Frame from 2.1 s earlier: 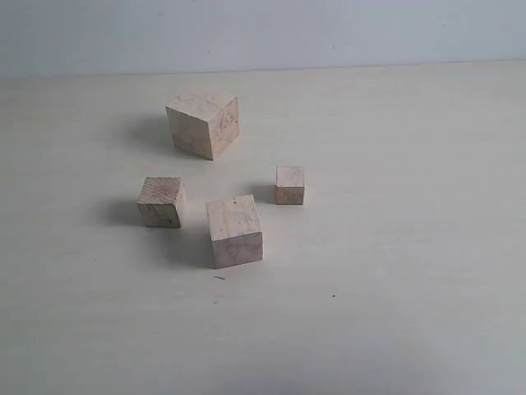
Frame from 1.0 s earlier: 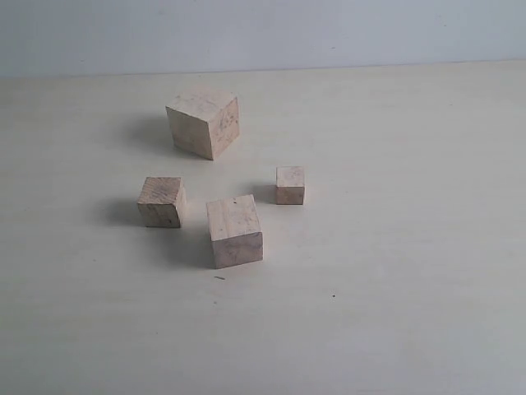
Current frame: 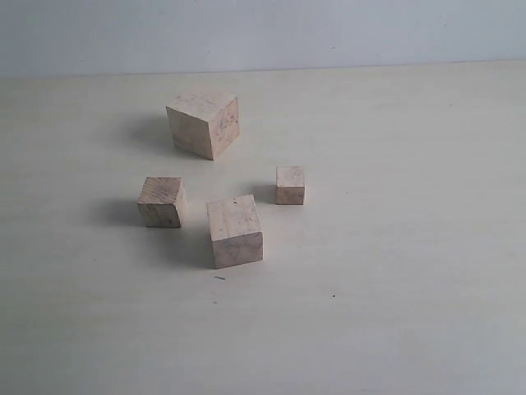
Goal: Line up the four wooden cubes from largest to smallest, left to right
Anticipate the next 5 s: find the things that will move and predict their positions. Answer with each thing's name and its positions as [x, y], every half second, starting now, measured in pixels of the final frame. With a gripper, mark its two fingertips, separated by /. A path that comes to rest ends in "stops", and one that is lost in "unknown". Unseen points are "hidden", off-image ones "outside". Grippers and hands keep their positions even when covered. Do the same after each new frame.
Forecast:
largest wooden cube: [203, 123] [203, 123] [203, 123] [203, 123] [203, 123] [203, 123] [203, 123] [197, 119] [166, 98] [92, 123] [91, 150]
second-smallest wooden cube: [162, 202] [162, 202] [162, 202] [162, 202] [162, 202] [162, 202] [162, 202] [162, 202] [162, 202] [162, 202] [179, 196]
robot's right gripper: outside [343, 64]/[344, 64] [308, 40]/[311, 39] [235, 69]/[273, 30] [209, 103]/[244, 63] [181, 107]/[217, 70] [185, 107]/[225, 71] [190, 124]/[225, 97] [171, 130]/[202, 104] [89, 105]/[121, 72] [120, 194]/[138, 151]

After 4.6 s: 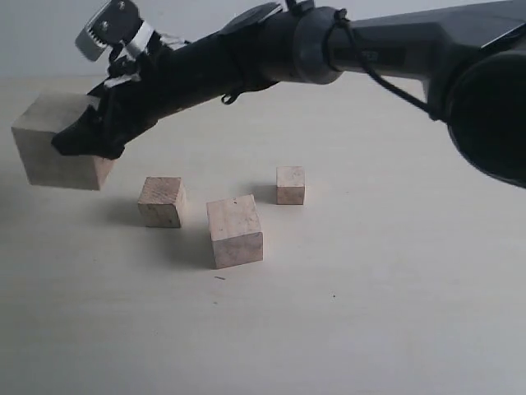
largest wooden cube: [64, 142] [98, 152] [132, 162] [160, 169] [162, 166] stops
second-smallest wooden cube: [162, 202] [183, 195] [204, 189] [221, 184] [221, 184] [221, 184] [221, 184] [221, 184] [223, 180] [238, 157] [251, 139]
robot's right gripper: [57, 140]/[89, 100] [137, 184]/[155, 144] [166, 172]/[178, 133] [160, 179]/[168, 137] [160, 174]/[171, 134] [154, 169]/[169, 120] [169, 140]/[178, 97] [182, 176]/[182, 176] [189, 210]/[189, 210] [235, 176]/[235, 176] [271, 136]/[271, 136]

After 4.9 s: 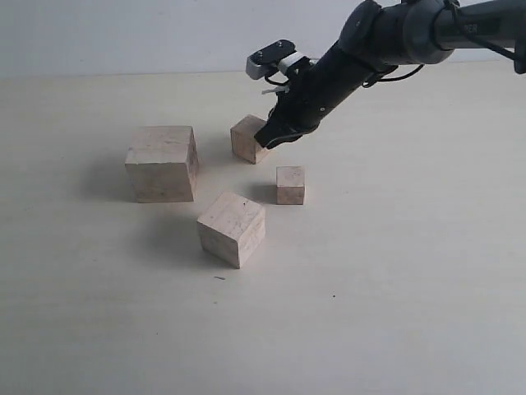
second-largest wooden cube: [232, 229] [232, 229] [232, 229] [232, 229] [232, 229] [231, 226] [229, 225] [236, 222] [248, 213] [250, 174] [224, 171]
robot's right gripper: [266, 143]/[266, 143] [273, 136]/[273, 136] [219, 161]/[222, 151] [208, 195]/[226, 163] [203, 211]/[239, 170] [211, 237]/[247, 197] [213, 237]/[248, 197] [219, 235]/[245, 205] [236, 228]/[258, 194] [245, 191]/[254, 155] [224, 184]/[228, 151]

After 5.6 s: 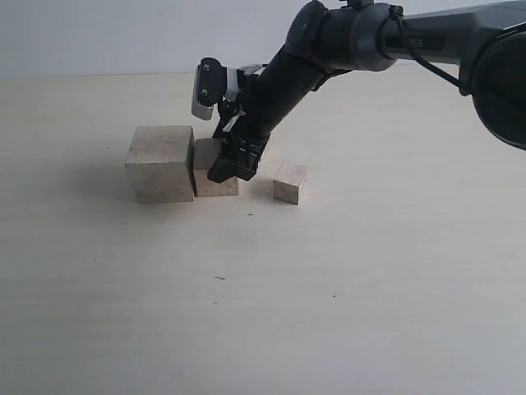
second-smallest wooden cube: [252, 137] [252, 137] [252, 137] [252, 137] [252, 137] [252, 137] [252, 137] [254, 145] [259, 160] [258, 167] [254, 168]
robot's right gripper: [214, 179]/[217, 146] [212, 179]/[216, 146] [212, 180]/[216, 142] [225, 93]/[244, 64] [255, 96]/[282, 63] [253, 109]/[272, 74] [249, 134]/[269, 103] [253, 144]/[266, 124] [267, 174]/[267, 150] [268, 180]/[265, 154] [264, 178]/[261, 153]

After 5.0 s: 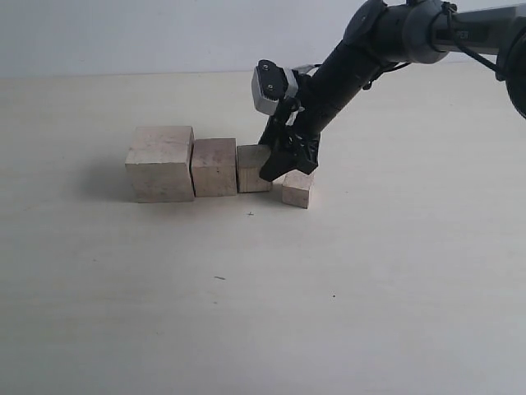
smallest wooden cube: [298, 187] [298, 187] [298, 187] [298, 187] [298, 187] [298, 187] [298, 187] [298, 187] [297, 187] [292, 179] [283, 174]
robot's right gripper: [264, 178]/[261, 153] [261, 181]/[259, 157] [258, 181]/[257, 153] [255, 153]/[262, 121] [320, 140]/[320, 140] [298, 167]/[303, 155] [283, 172]/[300, 138] [284, 190]/[301, 159] [288, 202]/[303, 175] [303, 192]/[309, 169] [286, 192]/[287, 167]

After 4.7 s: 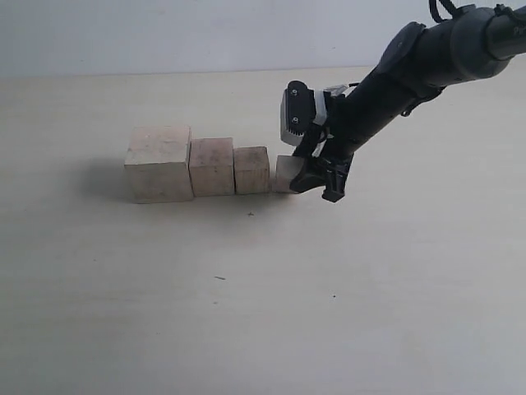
largest wooden cube: [159, 164] [156, 165] [151, 164] stops
second-largest wooden cube: [211, 167] [208, 166] [203, 169] stops
second-smallest wooden cube: [251, 170] [247, 169] [242, 173] stops
smallest wooden cube: [288, 174] [279, 174] [274, 179] stops
robot's right gripper: [296, 190]/[296, 164] [283, 192]/[285, 167] [278, 198]/[278, 173] [278, 200]/[281, 167] [277, 175]/[287, 142] [314, 161]/[321, 154] [304, 176]/[304, 176] [293, 176]/[293, 175] [290, 173]/[290, 173] stops

